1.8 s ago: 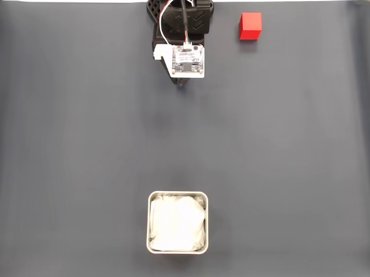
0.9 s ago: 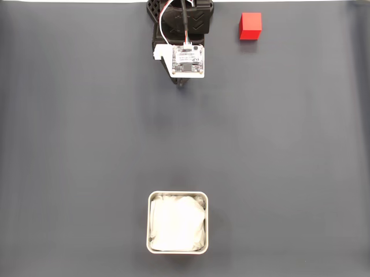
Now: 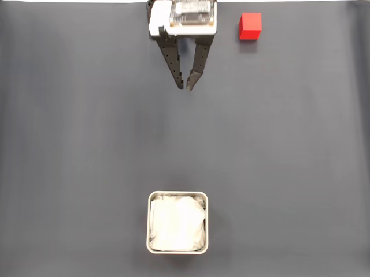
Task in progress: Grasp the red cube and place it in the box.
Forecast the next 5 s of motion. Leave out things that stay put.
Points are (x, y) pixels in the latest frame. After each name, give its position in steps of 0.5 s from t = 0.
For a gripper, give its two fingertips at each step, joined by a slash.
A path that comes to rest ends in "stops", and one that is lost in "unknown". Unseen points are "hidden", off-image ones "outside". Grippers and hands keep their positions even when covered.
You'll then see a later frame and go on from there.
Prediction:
black robot gripper: (182, 89)/(190, 90) (182, 91)/(191, 93) (182, 95)/(191, 97) (188, 97)/(196, 98) (213, 93)/(221, 93) (239, 83)/(247, 81) (253, 67)/(260, 64) (259, 54)/(266, 50) (263, 38)/(269, 34) (263, 23)/(268, 18) (261, 10)/(266, 3)

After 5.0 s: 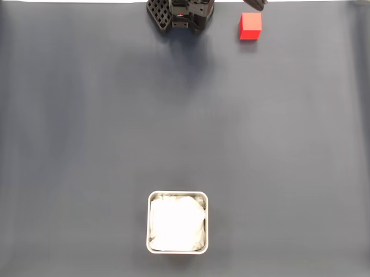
black robot gripper: (261, 10)/(266, 3) outside outside outside outside outside (266, 12)/(271, 0) (264, 19)/(268, 0) (257, 26)/(260, 0) (255, 33)/(257, 2) (252, 39)/(254, 6)

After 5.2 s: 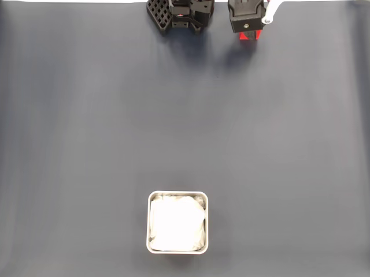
red cube: (250, 26) (250, 26) (250, 26) (251, 31) (256, 31) (267, 31) (280, 40) (285, 58) (272, 90) (258, 119) (242, 148)
black robot gripper: (252, 40)/(254, 7) (253, 43)/(254, 10) (253, 43)/(254, 17) (256, 43)/(257, 22) (260, 42)/(262, 21) (272, 43)/(275, 21) (283, 53)/(294, 33) (284, 72)/(302, 53) (267, 105)/(290, 91) (249, 133)/(276, 123) (231, 161)/(261, 154)

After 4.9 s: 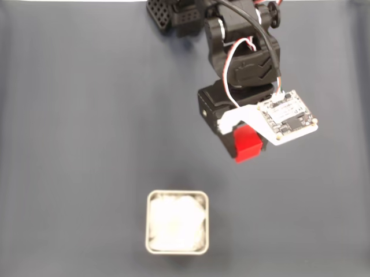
red cube: (246, 144) (220, 173) (196, 199) (178, 214) (175, 220) (175, 221) (177, 220) hidden hidden (172, 216) (172, 216)
black robot gripper: (234, 157)/(264, 149) (207, 184)/(238, 180) (183, 209)/(213, 207) (164, 224)/(196, 225) (161, 230)/(193, 232) (161, 231)/(193, 234) (161, 231)/(230, 223) (160, 231)/(245, 218) (160, 222)/(236, 212) (160, 177)/(189, 176) (164, 139)/(173, 140)

